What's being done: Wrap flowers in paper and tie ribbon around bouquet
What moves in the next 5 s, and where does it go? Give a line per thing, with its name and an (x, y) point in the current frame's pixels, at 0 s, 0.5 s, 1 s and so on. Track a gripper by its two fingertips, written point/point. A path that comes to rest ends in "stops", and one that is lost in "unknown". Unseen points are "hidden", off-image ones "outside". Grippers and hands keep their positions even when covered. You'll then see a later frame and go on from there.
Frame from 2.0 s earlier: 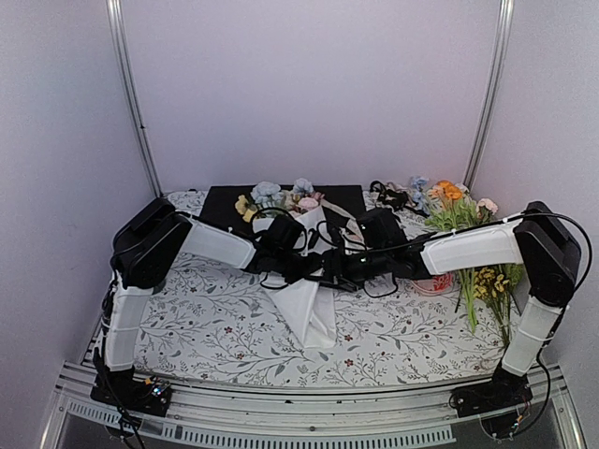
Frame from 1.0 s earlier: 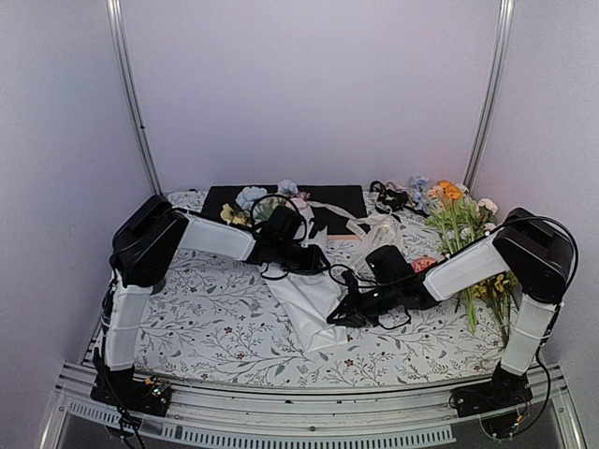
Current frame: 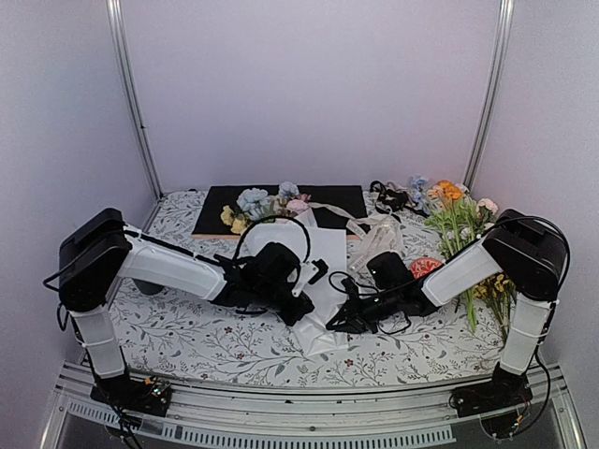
bouquet wrapped in white paper: (292, 260) (292, 263) (292, 265) (288, 275) (284, 285) (284, 285) (281, 285) (282, 285) (282, 284) (284, 286) (286, 289)
robot's left gripper: (312, 308)/(313, 310) (317, 329)/(318, 331) (318, 331)/(321, 337) (314, 334)/(319, 345) (320, 354)/(323, 372) (328, 356)/(329, 361) (330, 380)/(330, 389) (341, 361)/(341, 374) (330, 331)/(336, 344) (338, 338)/(343, 352) (340, 343)/(345, 360)
robot's right gripper: (328, 328)/(329, 328) (333, 324)/(337, 327) (337, 276)/(344, 279) (310, 290)/(315, 292) (310, 293)/(314, 295) (309, 293)/(314, 295) (309, 292)/(314, 294) (309, 289)/(314, 291) (308, 288)/(313, 290) (316, 272)/(326, 276) (347, 322)/(366, 327)

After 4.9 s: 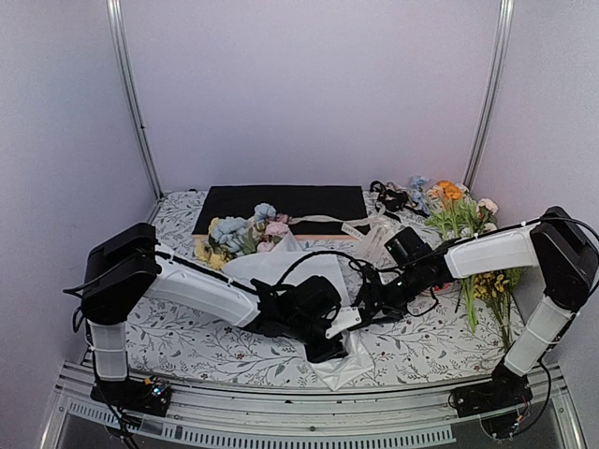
robot's left gripper: (340, 340)/(344, 356) (341, 345)/(345, 361) (341, 344)/(346, 361) (340, 344)/(345, 361) (320, 324)/(329, 343) (230, 304)/(252, 310) (232, 293)/(251, 288) (249, 277)/(265, 276) (254, 269)/(269, 271) stops
robot's right gripper: (348, 317)/(366, 322) (347, 331)/(363, 335) (353, 333)/(366, 341) (362, 351)/(363, 351) (362, 352)/(362, 352) (359, 351)/(359, 351) (353, 353)/(353, 353) (339, 368)/(339, 368) (337, 350)/(346, 353) (373, 232)/(385, 236) (347, 229)/(365, 227)

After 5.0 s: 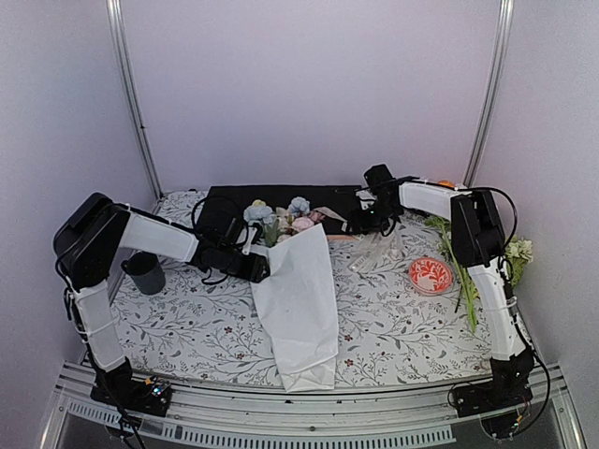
cream printed ribbon: (376, 242) (376, 244) (374, 220) (435, 157) (396, 248) (381, 311) stops
robot's left gripper: (251, 269)/(269, 273) (257, 263)/(278, 271) (258, 267)/(279, 278) (258, 266)/(279, 278) (258, 266)/(279, 278) (258, 266)/(279, 278) (258, 266)/(279, 278) (258, 266)/(279, 278) (252, 249)/(276, 262) (310, 290)/(326, 308) (315, 299)/(329, 318)
robot's right gripper: (347, 232)/(365, 230) (356, 237)/(356, 237) (369, 160)/(369, 160) outside (376, 161)/(376, 161) (358, 266)/(382, 272) (315, 271)/(336, 273) (331, 268)/(332, 268) (340, 293)/(340, 293) (338, 291)/(340, 292) (336, 277)/(347, 279)

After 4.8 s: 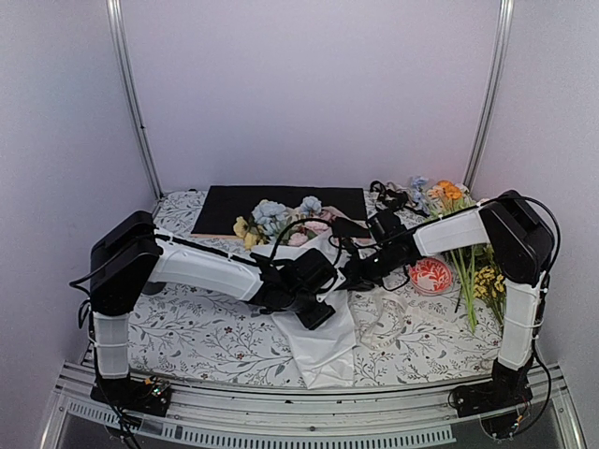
bouquet wrapped in white paper: (301, 284) (303, 284) (303, 283) (302, 283) (296, 279) (289, 267) (290, 268) (291, 268) (294, 262) (298, 256) (302, 256)
cream printed ribbon: (381, 313) (381, 313) (381, 313) (381, 313) (381, 313) (381, 313) (381, 313) (366, 332) (350, 335) (333, 335) (316, 328)
robot's left gripper: (315, 299)/(329, 317) (315, 299)/(329, 318) (314, 299)/(329, 318) (314, 299)/(328, 318) (324, 273)/(341, 294) (340, 293)/(357, 308) (333, 307)/(344, 317) (324, 369)/(324, 370) (247, 390)/(248, 390) (223, 332)/(223, 332) (217, 302)/(218, 302)
robot's right gripper: (336, 286)/(342, 287) (329, 263)/(344, 265) (322, 271)/(334, 272) (324, 279)/(325, 279) (318, 269)/(318, 269) (312, 253)/(312, 253) (313, 257)/(313, 257) (315, 258)/(315, 258) (319, 255)/(320, 255) (327, 248)/(327, 248) (325, 233)/(325, 233)

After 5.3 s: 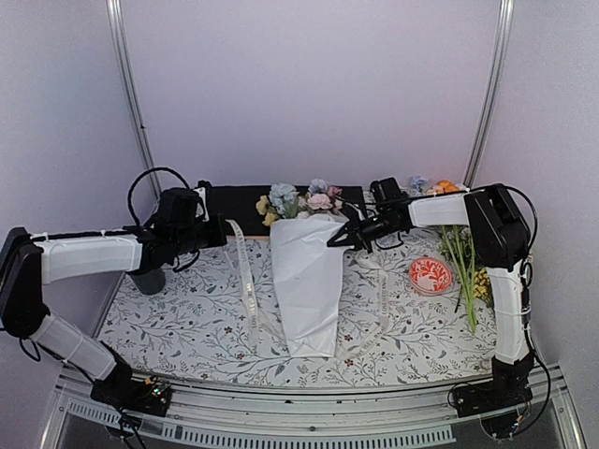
bouquet wrapped in white paper: (305, 261) (306, 276) (306, 292) stops
cream printed ribbon: (304, 316) (303, 305) (301, 294) (310, 296) (316, 298) (316, 298) (316, 298) (316, 298) (321, 296) (344, 283) (315, 283)
robot's left gripper: (227, 226)/(227, 226) (236, 175)/(236, 175) (290, 206)/(291, 206) (310, 270)/(310, 271) (308, 278)/(308, 278) (307, 276)/(307, 276) (314, 277)/(314, 277) stops
robot's right gripper: (329, 245)/(329, 245) (331, 260)/(331, 260) (328, 283)/(328, 283) (332, 272)/(340, 276) (352, 250)/(368, 253) (365, 266)/(366, 266) (379, 234)/(379, 234) (374, 249)/(390, 249) (382, 259)/(382, 259) (397, 202)/(397, 202) (287, 181)/(287, 181)

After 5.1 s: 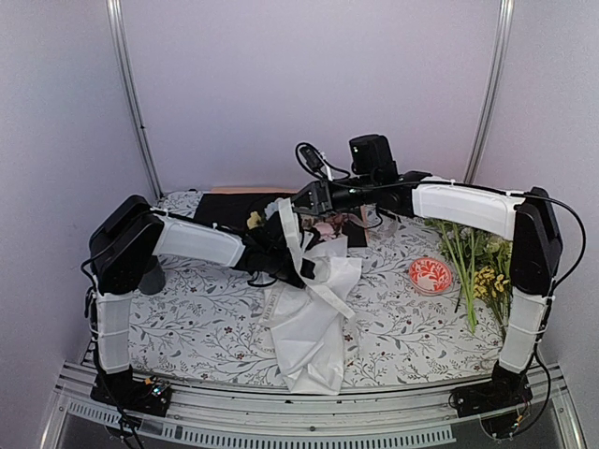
cream printed ribbon: (307, 283) (344, 245) (345, 227) (321, 269) (316, 276) stops
robot's right gripper: (286, 205)/(286, 205) (363, 138)/(363, 138) (353, 111)/(353, 111) (289, 209)/(301, 212) (342, 233)/(350, 234) (345, 269)/(356, 270) (346, 272)/(346, 272) (344, 271)/(356, 271) (353, 271)/(363, 271) (359, 281)/(371, 281) (356, 293)/(368, 294)

